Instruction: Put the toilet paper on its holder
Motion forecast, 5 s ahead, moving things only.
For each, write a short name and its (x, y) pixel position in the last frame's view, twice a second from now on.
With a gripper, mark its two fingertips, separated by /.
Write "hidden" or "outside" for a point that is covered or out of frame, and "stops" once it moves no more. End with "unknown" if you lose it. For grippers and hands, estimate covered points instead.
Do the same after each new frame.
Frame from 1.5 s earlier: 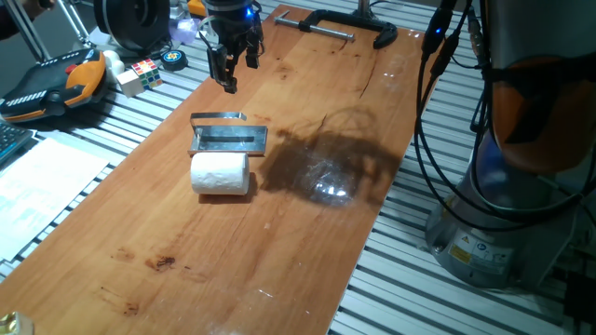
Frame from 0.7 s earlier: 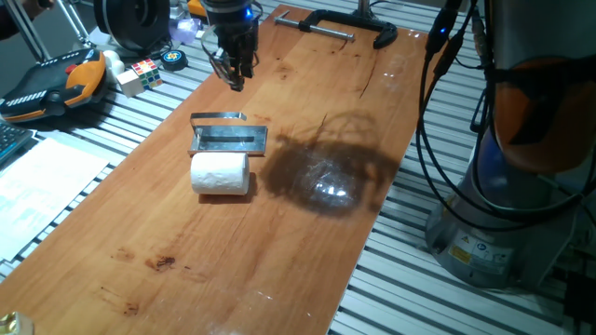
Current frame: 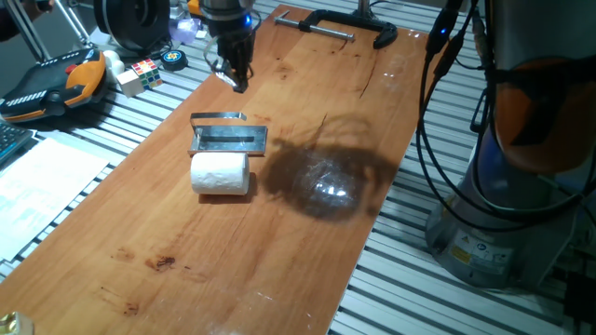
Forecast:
gripper: (242, 92)/(242, 92) (237, 104)/(237, 104) (234, 120)/(234, 120) (233, 130)/(233, 130) (231, 135)/(232, 132) (227, 145)/(235, 131) (221, 155)/(237, 127) (217, 161)/(229, 130) stops

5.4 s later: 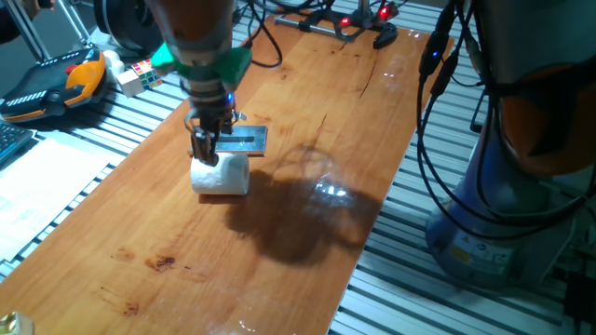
white toilet paper roll: (220, 173) (220, 173) (220, 173) (220, 173) (220, 173) (220, 173) (220, 173) (221, 168) (223, 154) (230, 135) (242, 127)
gripper: (212, 167)/(229, 136) (212, 175)/(228, 145) (211, 180)/(225, 150) (211, 184)/(225, 154) (212, 187)/(226, 157) (211, 189)/(225, 159) (214, 186)/(223, 164) (215, 177)/(224, 158) (216, 159)/(226, 140) (225, 135)/(234, 117) (237, 129)/(245, 111)

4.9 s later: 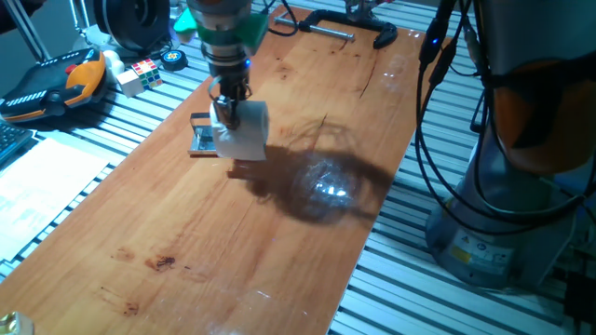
white toilet paper roll: (239, 127) (253, 127) (265, 127) (271, 127) (272, 126) (270, 126) (268, 125) (266, 124) (260, 123) (254, 123) (249, 124)
gripper: (232, 130)/(241, 112) (245, 129)/(254, 112) (258, 130)/(267, 112) (266, 130)/(274, 112) (268, 128)/(275, 110) (266, 127)/(273, 110) (263, 127)/(271, 110) (264, 124)/(271, 107) (256, 123)/(263, 106) (250, 123)/(258, 106) (245, 124)/(252, 108)

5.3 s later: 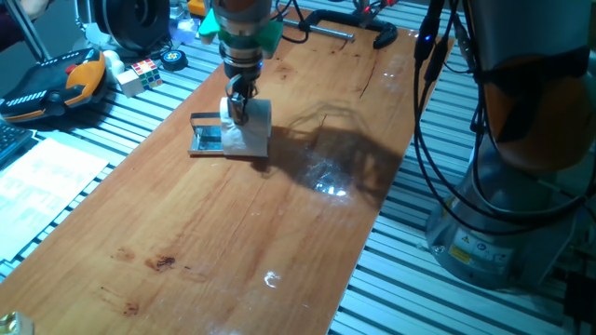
white toilet paper roll: (246, 125) (239, 126) (234, 127) (230, 128) (225, 129) (222, 130) stops
gripper: (241, 125)/(248, 109) (235, 126)/(242, 109) (229, 127)/(237, 111) (224, 128)/(233, 112) (220, 129)/(230, 112) (215, 129)/(225, 112) (213, 130)/(223, 113) (213, 131)/(223, 114) (211, 131)/(224, 113) (208, 130)/(227, 105) (205, 122)/(226, 99)

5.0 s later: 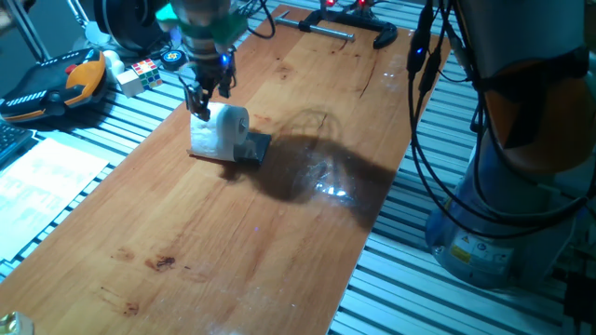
gripper: (205, 122)/(226, 99) (205, 120)/(217, 108) (213, 119)/(213, 118) (223, 110)/(223, 110) stops

